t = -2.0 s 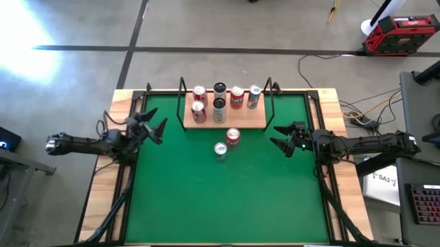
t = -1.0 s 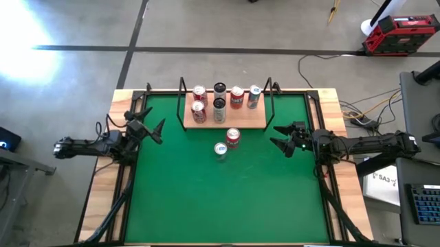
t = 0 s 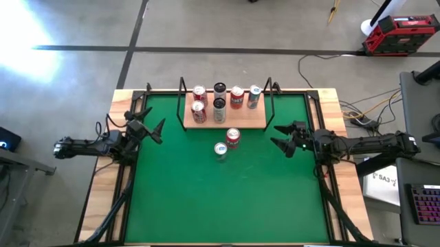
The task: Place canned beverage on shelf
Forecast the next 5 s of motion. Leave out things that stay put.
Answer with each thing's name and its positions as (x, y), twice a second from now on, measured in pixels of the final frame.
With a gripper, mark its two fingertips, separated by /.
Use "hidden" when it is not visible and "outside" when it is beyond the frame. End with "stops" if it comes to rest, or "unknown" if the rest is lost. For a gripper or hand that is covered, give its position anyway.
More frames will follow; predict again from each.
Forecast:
red soda can: (233, 139) (233, 139) (233, 139) (233, 139) (233, 139) (233, 139) (233, 139) (233, 139) (233, 139) (235, 136) (239, 129)
robot's right gripper: (270, 138)/(273, 128) (270, 138)/(272, 129) (261, 136)/(270, 131) (256, 142)/(272, 140) (242, 143)/(259, 141) (230, 142)/(246, 137) (224, 139)/(240, 133) (225, 139)/(242, 134) (226, 139)/(239, 135) (228, 137)/(239, 135) (236, 125)/(248, 122)

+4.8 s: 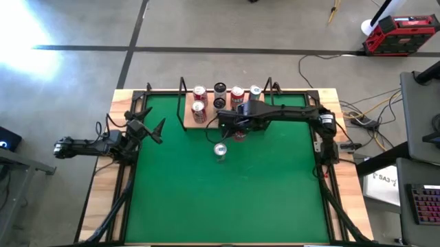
red soda can: (239, 132) (238, 126) (237, 120) (237, 115) stops
robot's right gripper: (234, 131)/(246, 128) (237, 120)/(249, 116) (234, 115)/(245, 111) (232, 116)/(243, 110) (233, 114)/(244, 108) (232, 113)/(243, 108) (231, 114)/(245, 108) (234, 131)/(249, 126) (222, 157)/(236, 147) (214, 159)/(226, 148) (214, 154)/(227, 145)

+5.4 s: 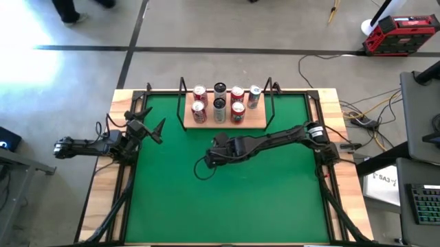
slim green can: hidden hidden (250, 132) (253, 121) (254, 116) stops
robot's right gripper: (215, 152)/(223, 147) (231, 146)/(240, 144) (247, 127)/(256, 127) (249, 113)/(259, 114) (248, 109)/(257, 110) (249, 108)/(258, 109) (249, 107)/(258, 108) (248, 106)/(258, 107) (248, 107)/(259, 108) (248, 106)/(259, 106) (252, 107)/(263, 106)

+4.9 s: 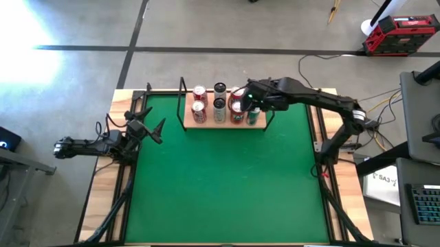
robot's right gripper: (251, 106)/(263, 106) (255, 123)/(264, 121) (257, 144)/(260, 140) (265, 154)/(264, 146) (267, 153)/(266, 146) (266, 150)/(266, 142) (265, 146)/(265, 140) (264, 151)/(264, 143) (264, 146)/(263, 138) (268, 137)/(266, 129) (279, 124)/(276, 115)

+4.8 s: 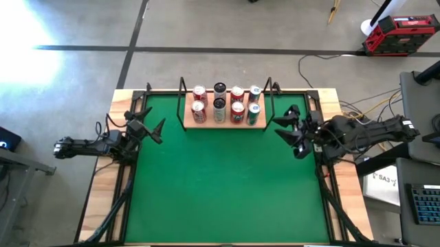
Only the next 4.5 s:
robot's right gripper: (274, 129)/(272, 121) (273, 127)/(271, 118) (263, 144)/(262, 136) (267, 153)/(267, 145) (272, 158)/(272, 151) stops

